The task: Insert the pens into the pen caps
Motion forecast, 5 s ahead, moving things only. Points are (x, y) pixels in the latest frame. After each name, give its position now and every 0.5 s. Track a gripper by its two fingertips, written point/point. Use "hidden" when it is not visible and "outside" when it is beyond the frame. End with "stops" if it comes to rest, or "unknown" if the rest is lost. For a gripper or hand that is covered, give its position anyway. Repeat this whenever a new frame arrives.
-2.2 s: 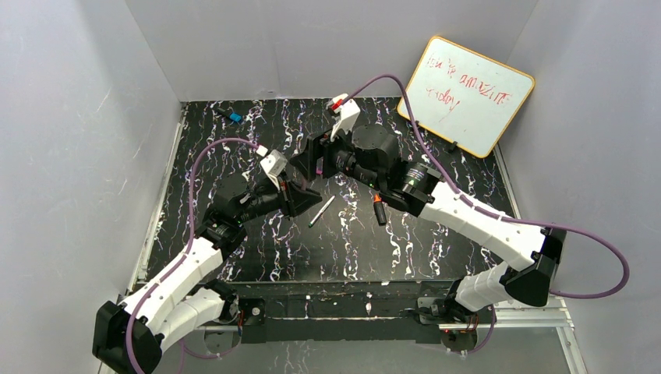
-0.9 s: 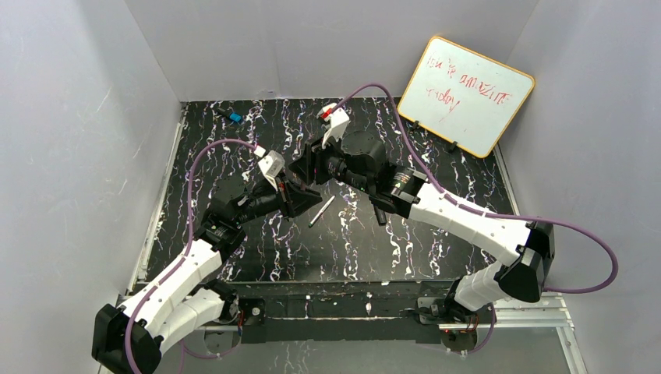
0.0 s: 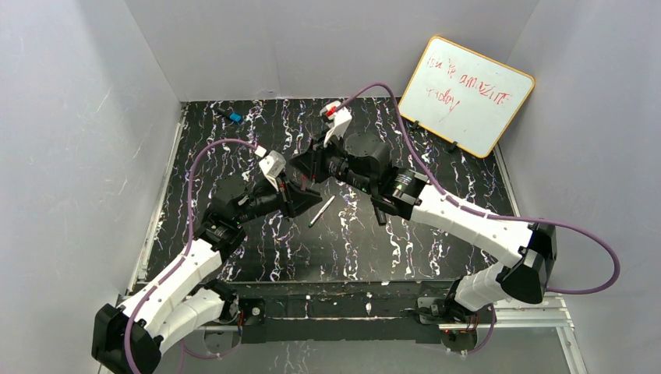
robot's left gripper: (321, 196)/(321, 197) (317, 188)/(318, 189) (313, 189)/(313, 190) (309, 188)/(310, 189) (308, 188)/(309, 189) (307, 188)/(308, 188) (304, 189)/(305, 190) (301, 189)/(302, 189) stops
robot's right gripper: (292, 159)/(294, 158) (292, 153)/(295, 152) (292, 156)/(295, 155) (288, 156)/(290, 155) (286, 157)/(288, 156) (285, 158)/(287, 157) (284, 161)/(286, 160) (280, 161)/(283, 160) stops

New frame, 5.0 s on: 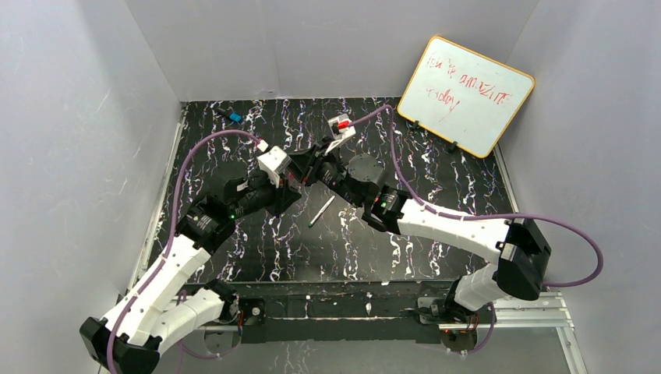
pink pen: (290, 180) (288, 198) hidden (287, 183) hidden (279, 209) (272, 206) (265, 203) stops
robot's left gripper: (299, 190)/(300, 191) (291, 207)/(292, 207) (287, 208)/(288, 208) (293, 204)/(294, 204) (284, 208)/(286, 208) (281, 205)/(282, 205) (269, 195)/(287, 194) (248, 194)/(267, 192) (262, 182)/(282, 183) (257, 181)/(278, 184) (251, 178)/(273, 181)
robot's right gripper: (279, 163)/(282, 162) (269, 180)/(272, 178) (276, 192)/(296, 185) (309, 159)/(331, 153) (327, 176)/(349, 170) (336, 178)/(359, 172) (338, 182)/(361, 175) (344, 187)/(368, 180) (343, 190)/(370, 184) (316, 148)/(332, 165) (313, 203)/(327, 215)

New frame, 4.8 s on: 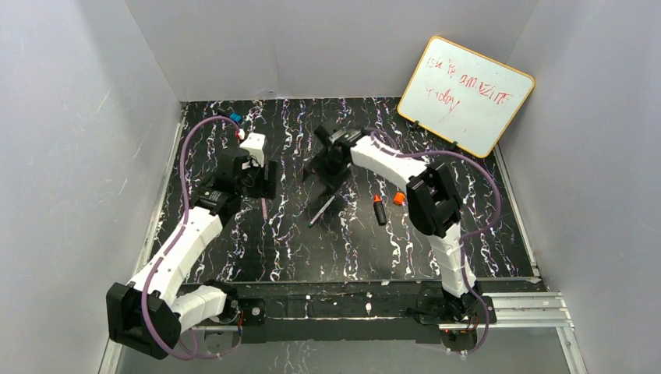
white pen: (321, 211) (321, 211) (321, 211) (321, 211) (321, 211) (318, 204) (311, 184) (310, 168) (310, 175) (308, 174) (290, 175)
robot's left gripper: (254, 180)/(275, 183) (251, 178)/(274, 181) (251, 178)/(274, 181) (250, 179)/(274, 182) (249, 179)/(274, 182) (251, 179)/(276, 183) (289, 186)/(305, 193) (304, 182)/(315, 187) (309, 183)/(316, 186) stops
robot's right gripper: (305, 180)/(320, 195) (319, 199)/(331, 211) (319, 192)/(328, 201) (324, 195)/(333, 205) (326, 202)/(332, 208) (329, 204)/(329, 204) (312, 160)/(312, 160) (315, 167)/(315, 167) (311, 163)/(312, 163) (309, 160)/(309, 160) (308, 158)/(316, 157)

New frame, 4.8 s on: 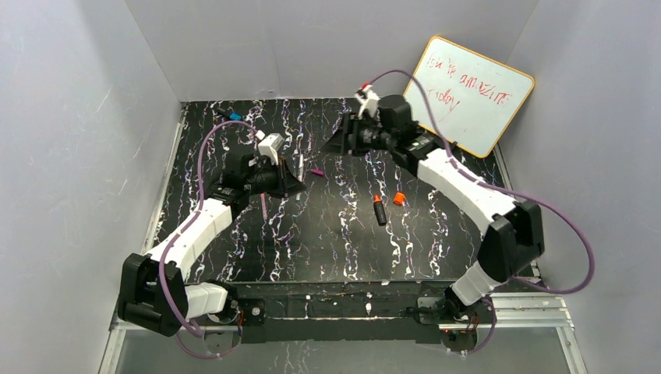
white pen: (301, 176) (264, 173) (259, 173) (257, 173) (258, 174) (259, 174) (259, 175) (259, 175) (269, 174) (296, 182) (303, 184)
magenta pen cap: (317, 173) (317, 173) (317, 173) (317, 173) (317, 173) (317, 173) (315, 173) (310, 173) (312, 143) (303, 140) (314, 154)
robot's left gripper: (304, 187)/(305, 187) (268, 183)/(269, 183) (259, 181)/(260, 181) (261, 183)/(262, 183) (262, 184)/(263, 184) (263, 185)/(265, 185) (263, 185)/(265, 185) (263, 185)/(264, 185) (281, 185)/(282, 186) (306, 194)/(306, 194) (310, 197)/(310, 197)
robot's right gripper: (321, 147)/(333, 148) (331, 153)/(338, 166) (308, 149)/(310, 166) (320, 161)/(320, 168) (322, 165)/(322, 173) (322, 169)/(323, 177) (318, 172)/(318, 176) (313, 172)/(313, 172) (313, 128)/(314, 128) (310, 148)/(311, 147) (315, 151)/(316, 150)

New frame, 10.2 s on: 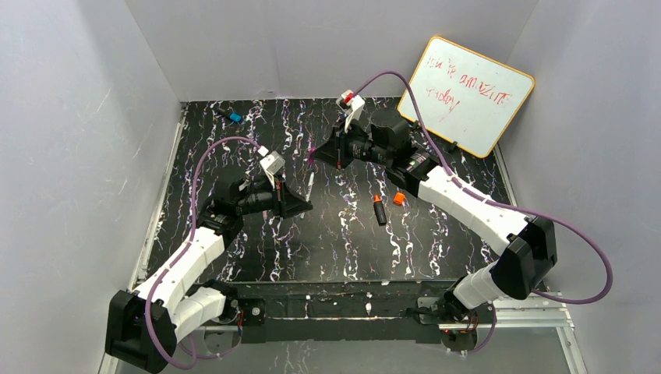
robot's right gripper: (312, 153)/(313, 152) (313, 156)/(314, 155) (314, 160)/(315, 159) (315, 170)/(316, 170) (318, 161)/(319, 160) (317, 155)/(318, 155) (314, 156)/(315, 155) stops

